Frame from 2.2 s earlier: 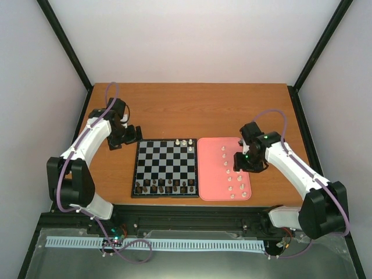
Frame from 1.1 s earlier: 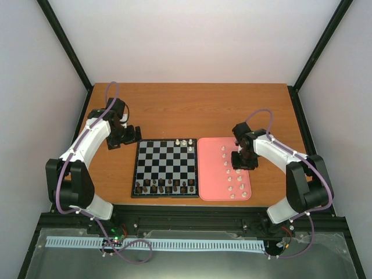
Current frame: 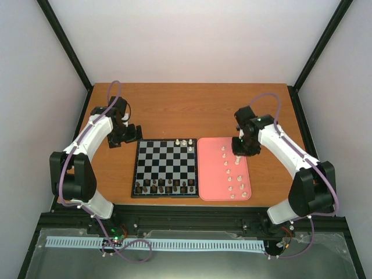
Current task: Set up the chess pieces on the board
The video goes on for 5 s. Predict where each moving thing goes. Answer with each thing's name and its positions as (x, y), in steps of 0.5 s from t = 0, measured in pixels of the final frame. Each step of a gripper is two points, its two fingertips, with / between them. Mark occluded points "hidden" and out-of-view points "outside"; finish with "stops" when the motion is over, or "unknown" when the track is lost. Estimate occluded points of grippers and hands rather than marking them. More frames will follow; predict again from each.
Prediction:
tall white chess piece: (238, 155) (211, 117) (180, 122) (169, 133) (168, 136) (168, 139) (169, 141) stops
robot's right gripper: (238, 154)/(240, 154) (210, 114)/(212, 113) (177, 124)/(178, 123) (168, 135)/(170, 134) (166, 138)/(167, 137) (167, 141)/(169, 140) (168, 141)/(170, 140) (168, 142)/(171, 140) (167, 143)/(171, 140) stops

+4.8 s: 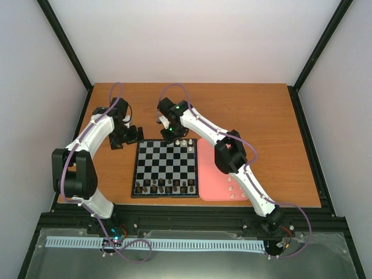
robot's right gripper: (167, 144)/(171, 141) (166, 143)/(172, 139) (165, 139)/(172, 135) (178, 128)/(180, 127) (182, 135)/(183, 135) (181, 139)/(182, 138) (178, 141)/(179, 141) (179, 136)/(180, 135) (198, 128)/(205, 127) (232, 145)/(243, 144) (232, 162)/(243, 161)

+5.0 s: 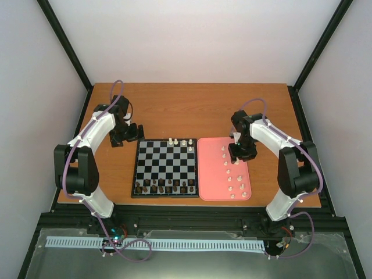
tall white chess piece: (237, 160) (237, 160) (237, 160) (229, 153) (189, 122) (179, 134) (169, 146) (171, 154) (175, 159) stops
robot's left gripper: (123, 145)/(143, 140) (123, 145)/(143, 140) (123, 145)/(143, 140) (123, 145)/(143, 140) (123, 146)/(143, 141) (121, 150)/(142, 144) (122, 151)/(142, 145) (121, 151)/(141, 145) (120, 151)/(140, 146) (120, 152)/(140, 146) (134, 140)/(154, 138)
robot's right gripper: (232, 162)/(243, 161) (234, 159)/(241, 158) (235, 161)/(240, 160) (237, 155)/(238, 154) (184, 123)/(185, 122) (165, 134)/(166, 133) (163, 138)/(164, 137) (175, 159)/(176, 158) (175, 160)/(176, 159) (172, 161)/(178, 157) (185, 135)/(198, 129)

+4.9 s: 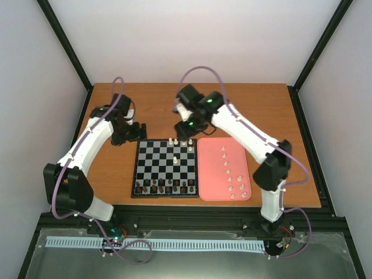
tall white chess piece: (175, 160) (175, 160) (175, 160) (175, 160) (175, 154) (159, 141) (161, 140) stops
robot's left gripper: (127, 142)/(148, 138) (167, 158)/(184, 162) (171, 160)/(182, 162) (174, 159)/(177, 159) (173, 152)/(175, 153) (156, 139)/(158, 139) (161, 138)/(162, 139) (163, 138)/(165, 138) stops
robot's right gripper: (178, 138)/(191, 132) (217, 140)/(230, 138) (217, 135)/(231, 134) (216, 135)/(230, 133) stops

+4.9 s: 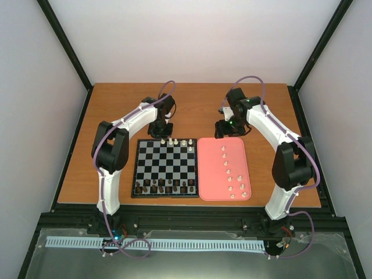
white chess bishop: (239, 178) (239, 178) (239, 178) (239, 178) (239, 178) (239, 178) (239, 178) (236, 168) (209, 154) (175, 157) (169, 161)
robot's left gripper: (162, 139)/(165, 140) (161, 139)/(166, 140) (159, 140)/(165, 141) (156, 135)/(166, 136) (150, 117)/(164, 118) (146, 119)/(160, 119) (145, 120)/(159, 121) (145, 120)/(158, 121) (127, 125)/(140, 122) (122, 131)/(135, 128) (118, 129)/(132, 126)
robot's right gripper: (216, 137)/(229, 136) (216, 137)/(229, 136) (215, 137)/(228, 136) (215, 137)/(229, 136) (228, 156)/(243, 155) (233, 175)/(246, 175) (236, 177)/(243, 177) (241, 176)/(242, 176) (205, 145)/(206, 145) (169, 162)/(170, 161) (167, 162)/(169, 161)

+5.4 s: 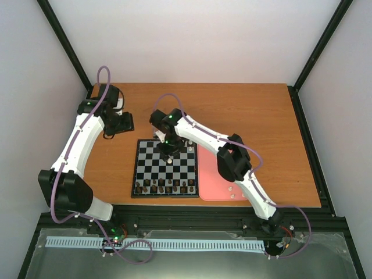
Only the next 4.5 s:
robot's left gripper: (120, 130)/(133, 127) (153, 154)/(165, 155) (163, 161)/(172, 162) (168, 159)/(173, 159) (168, 159)/(173, 159) (168, 162)/(171, 162) (164, 157)/(165, 157) (150, 140)/(151, 140) (155, 138)/(156, 138) (156, 140)/(157, 140)
robot's right gripper: (164, 161)/(172, 156) (209, 142)/(221, 139) (228, 157)/(240, 157) stops

